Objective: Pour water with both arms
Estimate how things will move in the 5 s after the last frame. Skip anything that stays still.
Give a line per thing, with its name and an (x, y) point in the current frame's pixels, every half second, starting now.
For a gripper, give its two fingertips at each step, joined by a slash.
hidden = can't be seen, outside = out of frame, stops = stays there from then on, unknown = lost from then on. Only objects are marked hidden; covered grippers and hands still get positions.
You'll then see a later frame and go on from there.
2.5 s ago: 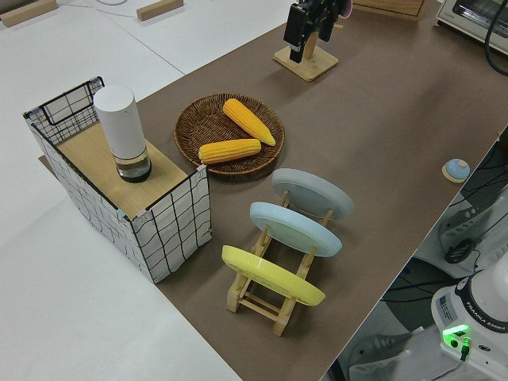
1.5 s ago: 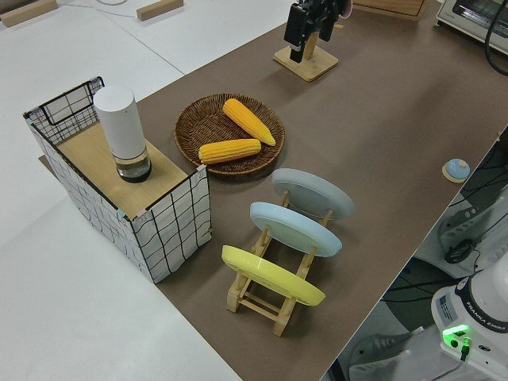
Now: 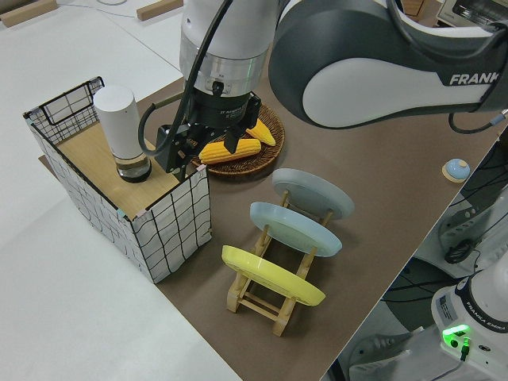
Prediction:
white-wrapped clear water bottle: (124, 133) (124, 133) (124, 133) (124, 133) (124, 133) (124, 133) (123, 130) (120, 123) (118, 116) (135, 96) (158, 72)
robot's left gripper: (228, 151)/(181, 177) (193, 149)/(144, 177) (173, 126)/(128, 156) (152, 113)/(108, 141) (144, 125)/(100, 152) (139, 125)/(97, 152) (132, 126)/(102, 145) (130, 126)/(103, 145) (130, 117)/(102, 137) (131, 86)/(102, 107) (148, 67)/(121, 90)
robot's right gripper: outside outside/(402, 4) outside/(377, 6) outside/(355, 9) outside/(347, 3) outside outside outside outside outside outside

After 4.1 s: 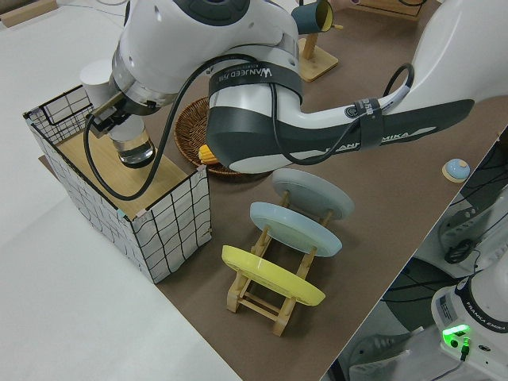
white-wrapped clear water bottle: (118, 114) (141, 90) (165, 65) (199, 48) (257, 47) (301, 60) (330, 72) (337, 81) (340, 87) (346, 90) (364, 95)
pink mug: hidden hidden hidden hidden (402, 44) (380, 85) (363, 110) (351, 114) (345, 116) stops
robot's left gripper: (130, 108)/(102, 128) (131, 80)/(102, 102) (158, 58)/(133, 80) (208, 44)/(188, 64) (261, 43)/(248, 62) (310, 54)/(299, 73) (337, 75)/(328, 92) (340, 82)/(332, 99) (340, 84)/(332, 101) (342, 87)/(333, 104) (365, 94)/(356, 107)
robot's right gripper: outside outside outside outside (415, 29)/(414, 29) (392, 79)/(391, 79) (377, 101)/(376, 101) (364, 106)/(363, 107) (366, 102)/(354, 103) (389, 63)/(366, 62) outside/(409, 1)

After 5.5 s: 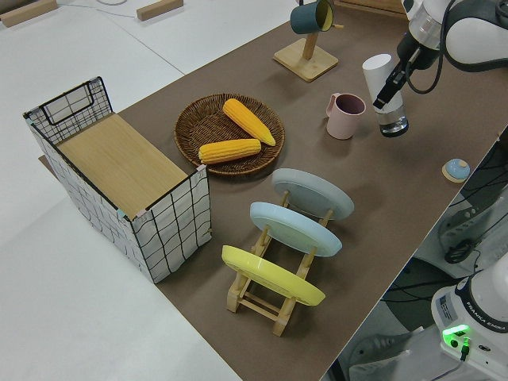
white-wrapped clear water bottle: (386, 95) (387, 100) (387, 106) (388, 110) (389, 109) (391, 109) (392, 110) (393, 111) (393, 111) (388, 109) (378, 103)
robot's left gripper: (387, 93)/(377, 107) (395, 102)/(385, 115) (390, 109)/(380, 122) (390, 109)/(380, 121) (391, 108)/(381, 120) (392, 109)/(382, 120) (394, 108)/(384, 120) (394, 109)/(384, 121) (394, 110)/(384, 121) (394, 105)/(384, 117) (385, 99)/(376, 110)

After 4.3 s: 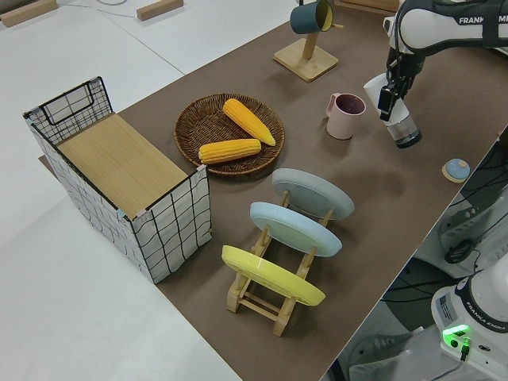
white-wrapped clear water bottle: (393, 111) (383, 106) (373, 100) (347, 90) (309, 77) (271, 64) (226, 59) (179, 60) (159, 89) (139, 118) (125, 140)
robot's left gripper: (394, 109)/(384, 121) (387, 99)/(378, 111) (381, 99)/(372, 111) (357, 93)/(349, 107) (329, 85)/(322, 99) (278, 66)/(269, 82) (223, 54)/(210, 71) (183, 57)/(163, 77) (153, 109)/(126, 131) (135, 125)/(107, 146) (135, 137)/(108, 157)

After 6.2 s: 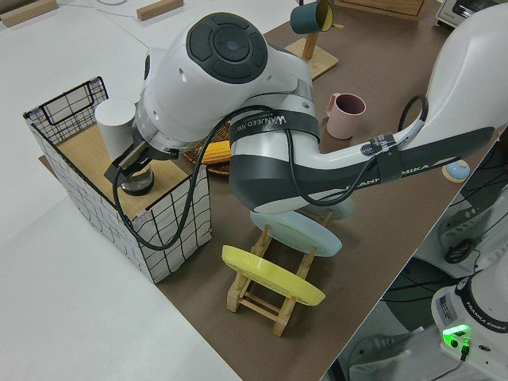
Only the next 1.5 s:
robot's left gripper: (158, 144)/(120, 177) (171, 128)/(133, 162) (185, 125)/(146, 160) (243, 86)/(210, 117)

